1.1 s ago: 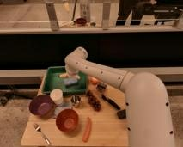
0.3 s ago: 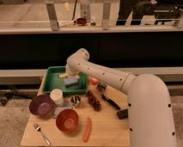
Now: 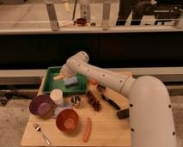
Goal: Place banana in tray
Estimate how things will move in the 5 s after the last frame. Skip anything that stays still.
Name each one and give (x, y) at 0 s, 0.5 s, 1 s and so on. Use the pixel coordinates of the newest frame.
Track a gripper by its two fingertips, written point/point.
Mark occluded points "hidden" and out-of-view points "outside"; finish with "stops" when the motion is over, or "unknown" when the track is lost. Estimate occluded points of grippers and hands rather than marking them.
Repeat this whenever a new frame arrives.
yellow banana: (59, 77) (54, 80) (52, 80) (54, 82) (58, 84) stops
robot's right gripper: (62, 76)/(61, 74) (57, 78)/(55, 76) (56, 81)/(49, 74) (58, 84)/(45, 71) (59, 85)/(47, 71) stops

